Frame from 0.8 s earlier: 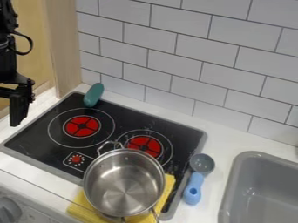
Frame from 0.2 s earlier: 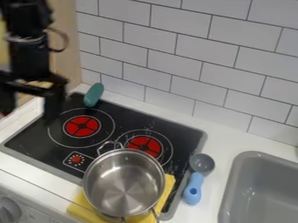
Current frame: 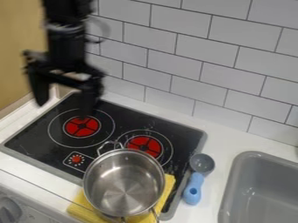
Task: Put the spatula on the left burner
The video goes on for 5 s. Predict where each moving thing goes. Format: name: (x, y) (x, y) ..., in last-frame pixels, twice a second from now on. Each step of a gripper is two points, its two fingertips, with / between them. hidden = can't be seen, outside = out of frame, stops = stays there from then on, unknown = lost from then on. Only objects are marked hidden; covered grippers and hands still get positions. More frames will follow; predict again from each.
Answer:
grey spoon with blue handle: (198, 178) (198, 178) (198, 178) (198, 178) (199, 178) (198, 177) (198, 177) (182, 141) (140, 108) (78, 110) (59, 118)
black robot gripper: (41, 105)/(85, 118) (123, 125)/(160, 145) (171, 144)/(205, 168) (178, 168)/(213, 190) (180, 172)/(216, 193) (184, 173)/(209, 187) (184, 172)/(208, 186) (165, 139)/(190, 150) (123, 108)/(147, 115) (62, 110)/(89, 114) (45, 119)/(70, 121)

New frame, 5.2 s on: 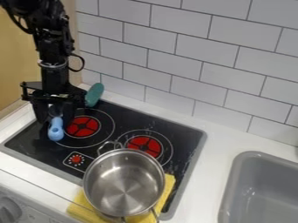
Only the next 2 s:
black robot gripper: (42, 123)/(67, 125) (28, 123)/(63, 126) (25, 103)/(64, 106) (19, 99)/(54, 109) (0, 100)/(33, 117)

